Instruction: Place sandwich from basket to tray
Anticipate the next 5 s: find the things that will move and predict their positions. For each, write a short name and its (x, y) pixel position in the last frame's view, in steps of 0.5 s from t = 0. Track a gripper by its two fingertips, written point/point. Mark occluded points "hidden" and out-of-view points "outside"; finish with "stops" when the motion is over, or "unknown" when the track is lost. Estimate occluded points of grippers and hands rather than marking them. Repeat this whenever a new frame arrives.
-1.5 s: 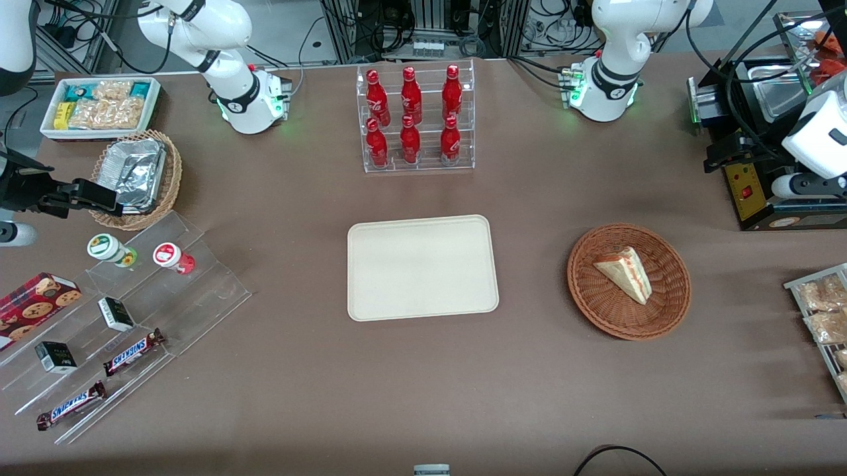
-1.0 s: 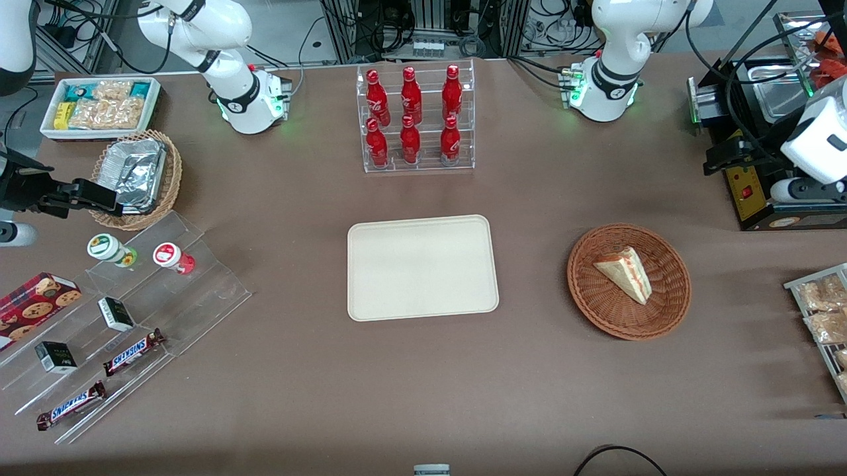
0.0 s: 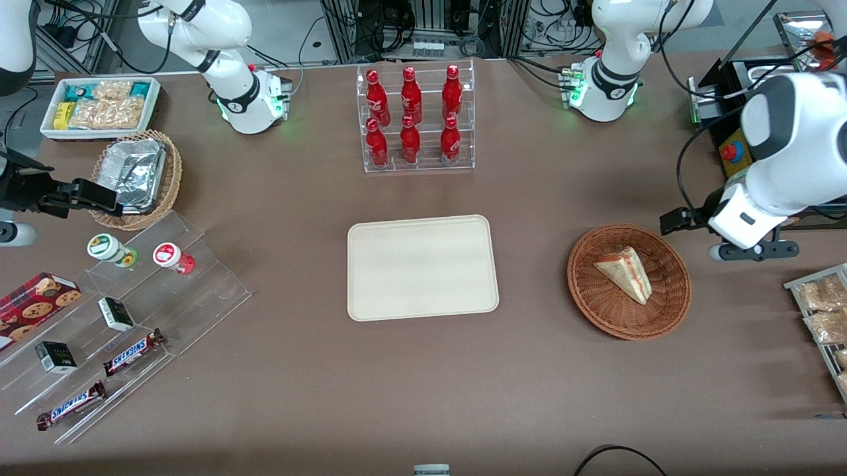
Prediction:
triangular sandwich: (626, 272) (626, 272) (626, 272) (626, 272) (626, 272) (625, 272) (621, 271) (618, 269) (592, 268) (536, 266) (488, 267)
gripper: (664, 231)/(707, 229) (644, 253)/(681, 240) (625, 268)/(651, 245) (624, 270)/(648, 244) (619, 275)/(642, 250) (615, 277)/(636, 254) (619, 269)/(627, 260) (628, 256)/(633, 252) (591, 253)/(597, 251) (532, 246)/(538, 245) (476, 251)/(482, 250)

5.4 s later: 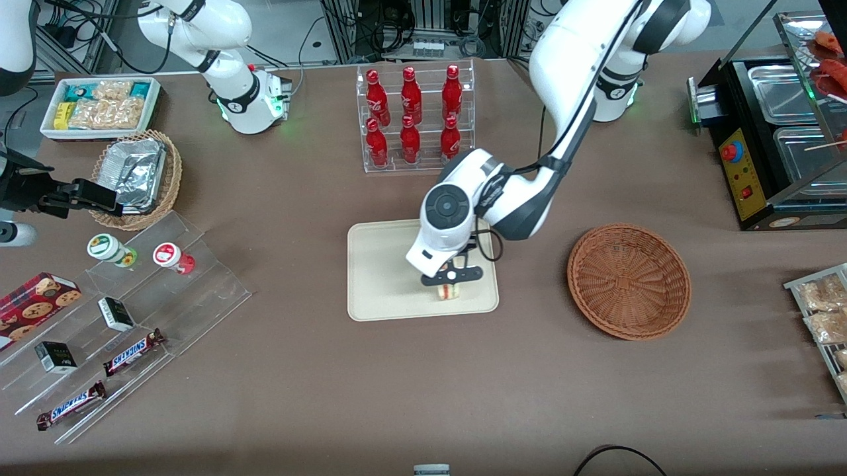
triangular sandwich: (447, 270) (431, 266) stops
gripper: (443, 255)/(448, 254) (420, 251)/(426, 251) (420, 250)/(425, 249) (423, 252)/(428, 251) (421, 254)/(431, 251) (407, 259)/(442, 252) (426, 258)/(467, 254) (499, 271)/(543, 271) (577, 258)/(623, 264) (637, 238)/(684, 244) (664, 205)/(713, 210)

